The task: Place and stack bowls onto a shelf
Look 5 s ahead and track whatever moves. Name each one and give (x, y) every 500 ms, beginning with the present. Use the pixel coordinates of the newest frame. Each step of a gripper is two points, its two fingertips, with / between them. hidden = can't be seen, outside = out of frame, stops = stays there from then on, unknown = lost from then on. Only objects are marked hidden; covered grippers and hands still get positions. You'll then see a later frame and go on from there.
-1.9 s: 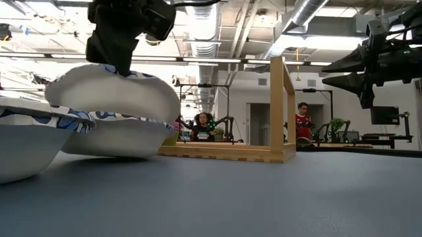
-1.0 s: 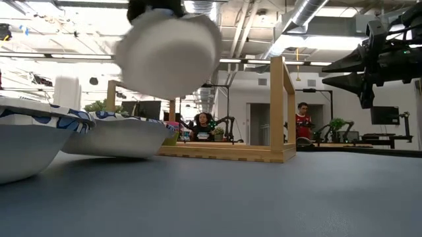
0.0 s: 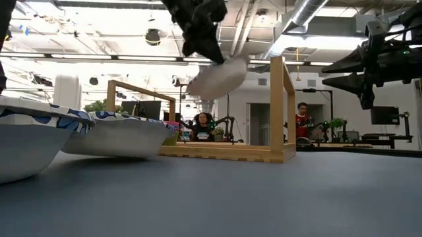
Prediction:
white paper bowl with blue pattern: (218, 78) (225, 93) (227, 116) (230, 127) (229, 137) (228, 140) stops
robot's left gripper: (223, 64)/(223, 64) (226, 84)/(226, 84) (228, 108)/(228, 108) (219, 121)/(219, 121) (215, 133)/(215, 133) (216, 141)/(216, 141) (227, 123)/(224, 125) (191, 86)/(188, 80) (152, 66)/(154, 60) (73, 106)/(83, 107) (59, 131)/(69, 133)
robot's right gripper: (323, 71)/(323, 83) (322, 75)/(323, 86) (322, 76)/(323, 88) (321, 77)/(322, 88) (333, 26)/(328, 40) (343, 35)/(338, 47) (343, 35)/(338, 47) (343, 35)/(338, 48) (343, 42)/(339, 55) stops

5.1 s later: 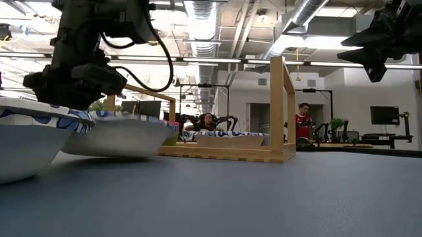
white paper bowl with blue pattern: (111, 134) (109, 142) (126, 134) (178, 92) (207, 72) (224, 66) (228, 90) (231, 113) (233, 115) (234, 120) (233, 134)
white paper bowl with blue pattern: (23, 130) (24, 111) (16, 130) stops
white paper bowl with blue pattern: (23, 142) (21, 124) (15, 140) stops
robot's left gripper: (55, 136)/(65, 137) (64, 140)/(65, 141) (85, 127)/(85, 127) (132, 94)/(132, 94) (182, 65)/(182, 65) (192, 71)/(192, 71) (200, 96)/(200, 96) (200, 112)/(200, 112) (203, 111)/(203, 111) (203, 111)/(209, 108) (195, 114)/(205, 110)
robot's right gripper: (342, 43)/(338, 56) (340, 45)/(337, 57) (340, 45)/(337, 57) (341, 51)/(338, 63) (341, 51)/(338, 63) (341, 51)/(338, 63) (340, 54)/(338, 65) (340, 54)/(338, 65) stops

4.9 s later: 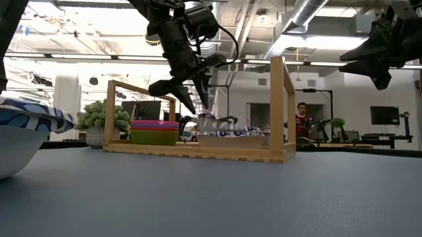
robot's left gripper: (197, 113)/(207, 109) (193, 111)/(203, 105) (163, 76)/(168, 62) (76, 71)/(73, 61) outside outside outside outside outside outside outside

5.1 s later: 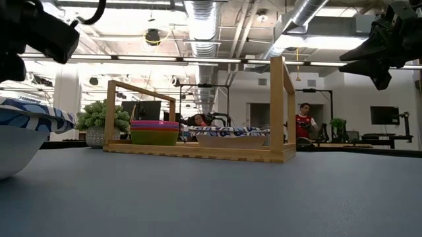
white paper bowl with blue pattern: (15, 130) (15, 130) (16, 129) (47, 130) (94, 119) (145, 105) (196, 90) (205, 92) (224, 86) (226, 87) (232, 101)
white paper bowl with blue pattern: (15, 141) (15, 141) (16, 141) (46, 144) (79, 145) (114, 145) (149, 145) stops
robot's left gripper: outside outside outside (15, 126)/(15, 126) (114, 104)/(114, 104) (158, 69)/(158, 69) (164, 72)/(164, 72) (172, 74)/(172, 74) (190, 72)/(190, 72) (194, 74)/(194, 74) (202, 93)/(202, 93)

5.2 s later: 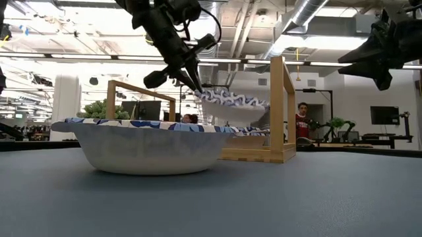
white paper bowl with blue pattern: (234, 107) (237, 120) (237, 122) (236, 132) stops
white paper bowl with blue pattern: (149, 145) (149, 145) (149, 145) (149, 145) (149, 145) (149, 145) (149, 145) (147, 142) (148, 132) (207, 72) (218, 84)
robot's left gripper: (202, 94)/(202, 94) (206, 106)/(206, 106) (203, 107)/(206, 105) (184, 116)/(197, 110) (160, 97)/(170, 92) (132, 116)/(138, 113) (128, 138)/(134, 136) (128, 141)/(128, 141) (123, 110)/(123, 109) (170, 63)/(170, 63) (189, 70)/(189, 70)

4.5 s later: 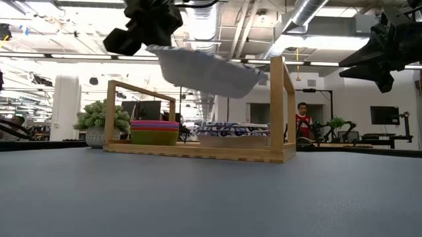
white paper bowl with blue pattern: (207, 72) (218, 84) (229, 97) (235, 107) (235, 114) (235, 121) (235, 126) (234, 129) stops
robot's left gripper: (170, 63)/(170, 63) (189, 70)/(189, 70) (202, 88)/(202, 88) (204, 94)/(204, 94) (206, 104)/(206, 104) (205, 104)/(207, 103) (196, 108)/(207, 102) (207, 84)/(217, 76) (209, 21)/(216, 10) outside outside
robot's right gripper: (339, 63)/(339, 73) (339, 63)/(339, 73) (339, 63)/(339, 74) (339, 64)/(339, 74) (339, 64)/(339, 74) (339, 64)/(339, 74) (339, 64)/(339, 74) (337, 53)/(337, 64) (338, 33)/(336, 46) outside outside

